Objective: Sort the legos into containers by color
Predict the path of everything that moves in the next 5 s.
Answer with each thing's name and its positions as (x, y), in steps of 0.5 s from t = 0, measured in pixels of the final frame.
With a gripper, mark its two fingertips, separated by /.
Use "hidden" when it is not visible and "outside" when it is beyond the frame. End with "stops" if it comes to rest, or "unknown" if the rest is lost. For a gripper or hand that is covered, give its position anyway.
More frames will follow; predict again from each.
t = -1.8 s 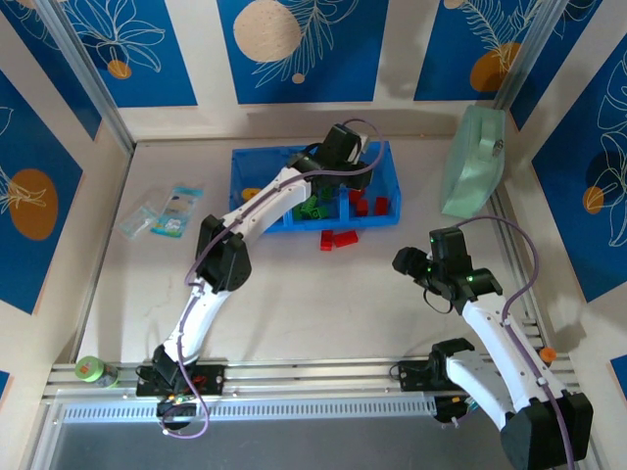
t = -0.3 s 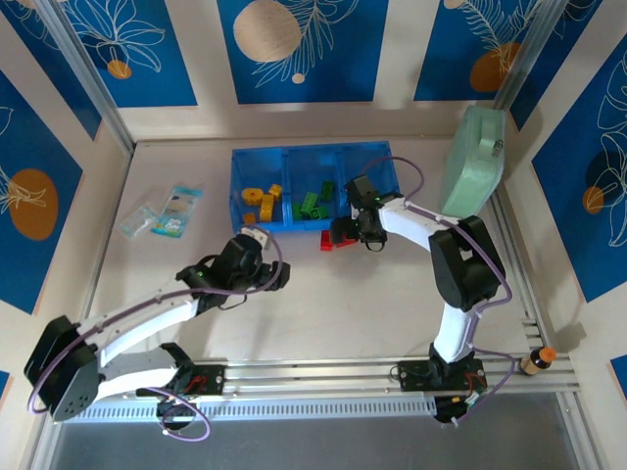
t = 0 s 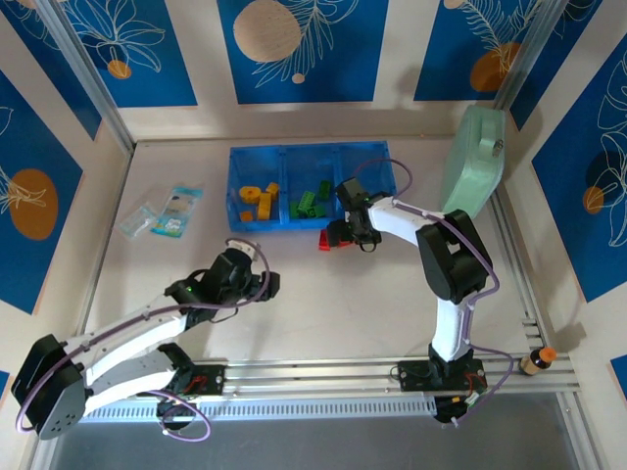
red lego brick: (342, 239) (343, 239) hidden hidden (364, 203) stops
robot's left gripper: (249, 275)/(274, 278) (244, 277)/(270, 280) (238, 286)/(264, 288) (234, 295)/(259, 296) (246, 287)/(271, 288) (281, 257)/(306, 261) (310, 238)/(333, 242) (317, 238)/(327, 241) (334, 224)/(344, 227) (368, 180)/(377, 184) (377, 182)/(386, 186)
robot's right gripper: (337, 242)/(365, 238) (343, 242)/(362, 240) (338, 219)/(358, 217) (352, 188)/(372, 188) (354, 192)/(384, 193) (371, 196)/(406, 198) (391, 239)/(424, 246) (390, 248)/(422, 256) (391, 253)/(422, 262) (394, 270)/(424, 282) (394, 275)/(424, 288)

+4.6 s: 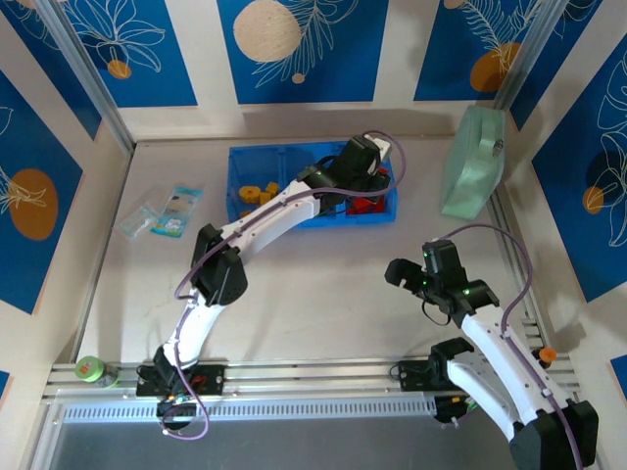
robot's left gripper: (373, 178)/(382, 182) (376, 184)/(385, 189) (373, 190)/(382, 193) (353, 159)/(384, 175) (294, 172)/(330, 191) (217, 224)/(256, 234) (172, 249)/(212, 251) (165, 261)/(204, 261) (163, 263)/(201, 262) (160, 262)/(198, 259) (153, 262)/(191, 255)
robot's right gripper: (394, 271)/(424, 283) (394, 275)/(423, 288) (394, 274)/(423, 286) (393, 274)/(423, 286) (394, 265)/(424, 274) (400, 241)/(434, 247) (418, 236)/(453, 247) (412, 254)/(448, 259) (415, 259)/(451, 265) (411, 254)/(446, 258) (406, 241)/(441, 246)

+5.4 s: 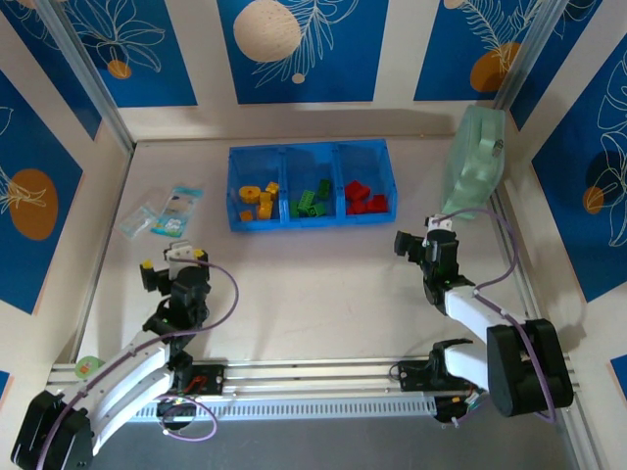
robot's left gripper: (149, 261)/(188, 252) (150, 257)/(187, 248) (148, 253)/(186, 243) (143, 255)/(180, 243) (142, 256)/(179, 242) (153, 251)/(189, 240) (164, 237)/(200, 230) (186, 229)/(221, 232) (181, 219)/(215, 220) (188, 221)/(221, 224) (188, 221)/(221, 224)
robot's right gripper: (407, 234)/(441, 239) (405, 225)/(438, 230) (407, 218)/(440, 223) (410, 220)/(444, 226) (418, 222)/(451, 229) (404, 226)/(437, 228) (401, 223)/(434, 223) (405, 213)/(437, 215) stops

